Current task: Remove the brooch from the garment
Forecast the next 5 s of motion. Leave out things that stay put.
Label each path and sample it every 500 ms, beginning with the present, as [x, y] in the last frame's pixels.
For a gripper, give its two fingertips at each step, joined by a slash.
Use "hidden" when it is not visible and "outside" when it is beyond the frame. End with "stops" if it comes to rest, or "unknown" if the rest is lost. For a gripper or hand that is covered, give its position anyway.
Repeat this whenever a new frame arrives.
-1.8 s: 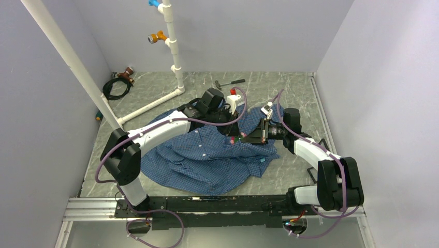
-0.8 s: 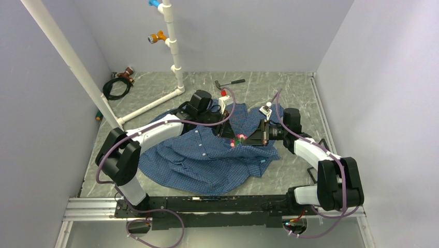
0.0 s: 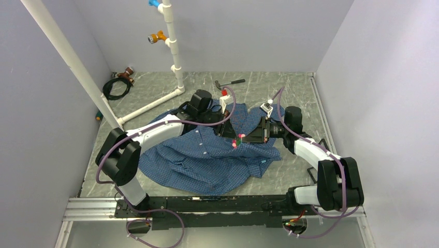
pink and green flower brooch: [239, 140] [238, 142] [238, 141] [237, 140] [238, 140] [238, 140] [238, 140] [237, 141] [238, 143] [234, 156] [233, 161]
robot's left gripper: [239, 138]/[239, 138] [239, 140]/[239, 140] [236, 137]/[238, 139] [239, 137]/[240, 138] [239, 137]/[241, 139] [240, 138]/[241, 138] [239, 138]/[239, 138] [238, 140]/[239, 141] [238, 137]/[238, 137] [238, 134]/[238, 134] [221, 146]/[223, 156]

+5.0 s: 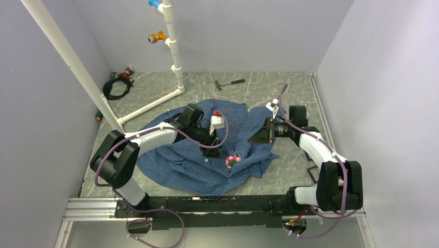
pink and green flower brooch: [233, 162] [233, 161] [235, 156] [235, 143] [237, 142] [238, 142] [239, 143] [238, 143] [238, 144] [237, 142] [237, 139]
robot's left gripper: [221, 147]/[222, 157] [230, 156]/[229, 161] [231, 155]/[231, 155] [231, 143]/[231, 143] [232, 142]/[231, 144] [234, 141]/[234, 146] [236, 142]/[237, 148] [234, 142]/[235, 151] [237, 145]/[237, 151] [237, 147]/[237, 147] [236, 139]/[236, 139]
robot's right gripper: [248, 140]/[248, 139] [249, 142]/[251, 140] [245, 150]/[247, 146] [238, 157]/[239, 152] [237, 152]/[238, 152] [238, 152]/[238, 152] [239, 154]/[239, 154] stops

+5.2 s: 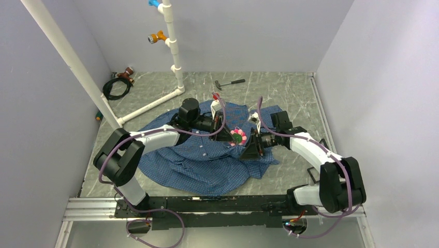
robot's left gripper: [236, 140]/[236, 140] [236, 142]/[236, 142] [237, 140]/[237, 140] [236, 144]/[236, 144] [238, 144]/[238, 144] [238, 146]/[238, 146] [237, 151]/[237, 151] [238, 149]/[238, 149] [238, 149]/[238, 149] [238, 149]/[238, 149] [233, 139]/[234, 142]
robot's right gripper: [239, 158]/[240, 154] [241, 155]/[243, 148] [239, 147]/[239, 147] [239, 149]/[239, 149] [239, 149]/[239, 149] [240, 151]/[241, 149] [242, 147]/[243, 142] [241, 151]/[241, 148] [240, 150]/[240, 147] [239, 149]/[239, 149] [239, 147]/[239, 147]

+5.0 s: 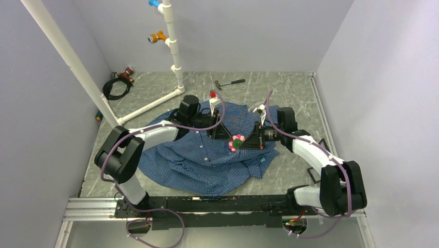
pink and green flower brooch: [237, 143] [238, 139] [238, 138] [239, 137] [239, 137] [239, 137] [240, 137] [240, 134] stops
robot's left gripper: [231, 135]/[232, 139] [233, 138]/[236, 141] [236, 138]/[238, 140] [238, 137]/[239, 138] [238, 137]/[239, 138] [237, 138]/[239, 138] [237, 137]/[239, 138] [230, 133]/[234, 134] [234, 134]/[237, 135] [237, 133]/[240, 135] [238, 134]/[242, 135]
robot's right gripper: [239, 146]/[239, 146] [239, 143]/[239, 143] [239, 142]/[239, 142] [240, 141]/[240, 141] [240, 141]/[241, 141] [241, 141]/[241, 141] [241, 140]/[242, 140] [243, 138]/[243, 138] stops

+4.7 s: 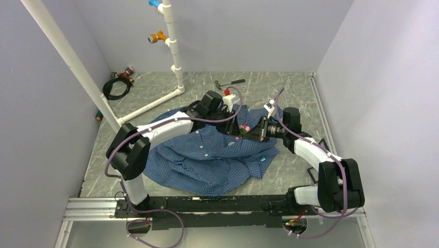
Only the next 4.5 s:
pink and green flower brooch: [242, 132] [243, 133] [242, 133] [240, 136] [239, 141] stops
robot's left gripper: [237, 134]/[241, 135] [239, 134]/[240, 135] [237, 134]/[239, 134] [230, 123]/[236, 129] [233, 121]/[237, 130] [237, 133]/[240, 142] [238, 134]/[241, 142] [239, 135]/[242, 142] [238, 134]/[242, 142] [237, 130]/[242, 140]
robot's right gripper: [243, 136]/[243, 136] [243, 136]/[243, 136] [243, 137]/[243, 137] [241, 138]/[241, 138] [241, 145]/[241, 146] stops

